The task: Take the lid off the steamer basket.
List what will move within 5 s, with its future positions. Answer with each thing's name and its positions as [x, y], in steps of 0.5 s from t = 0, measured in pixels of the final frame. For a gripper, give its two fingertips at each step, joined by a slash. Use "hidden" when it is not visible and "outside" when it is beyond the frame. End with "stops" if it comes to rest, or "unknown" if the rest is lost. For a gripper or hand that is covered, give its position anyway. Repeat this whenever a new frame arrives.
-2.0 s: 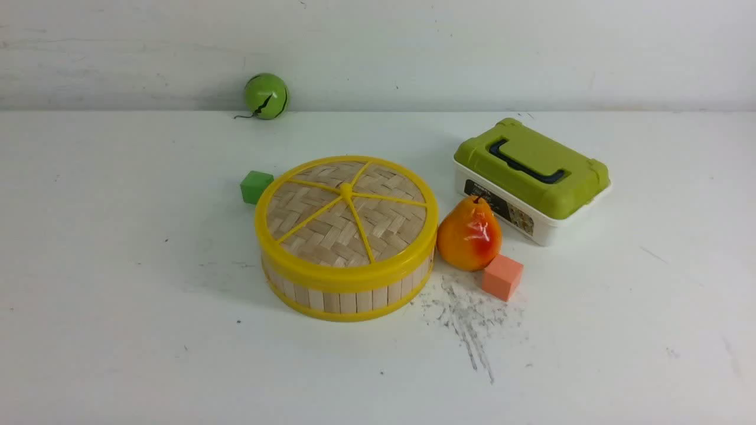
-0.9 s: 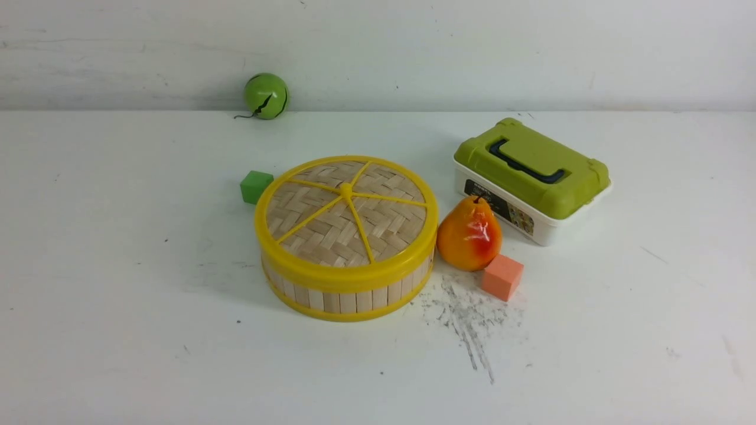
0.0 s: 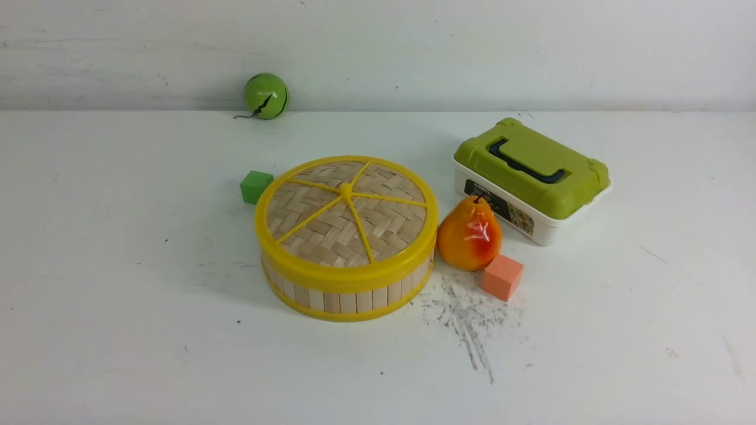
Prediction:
yellow-rimmed woven steamer lid: [346, 218] [346, 218] [346, 218] [346, 218] [346, 218] [346, 218] [272, 165] [187, 103] [129, 81] [148, 166] [166, 252]
robot's left gripper: outside outside outside [20, 102]/[20, 102] [280, 142]/[280, 142] [358, 152]/[369, 155] [363, 159]/[385, 164] [356, 115]/[366, 117] [121, 94]/[133, 93] [184, 212]/[196, 210] [127, 116]/[136, 115]

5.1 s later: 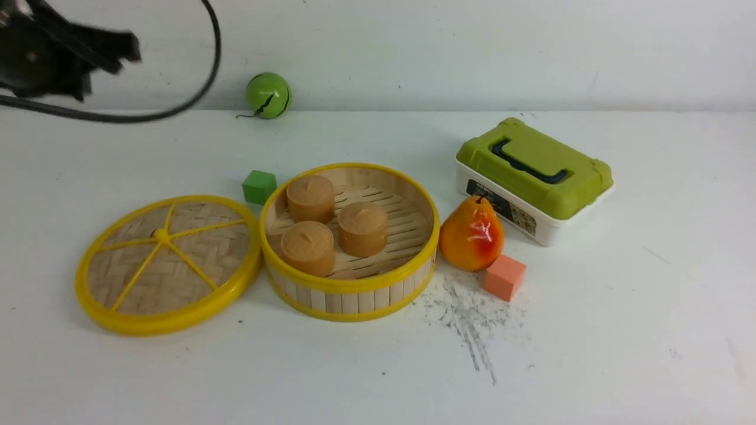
robot's left gripper: [109, 85]/[111, 84] [81, 87]/[81, 87] [223, 240]/[223, 240] [252, 254]/[252, 254] [213, 148]/[213, 148] [28, 76]/[28, 76] outside outside outside outside outside

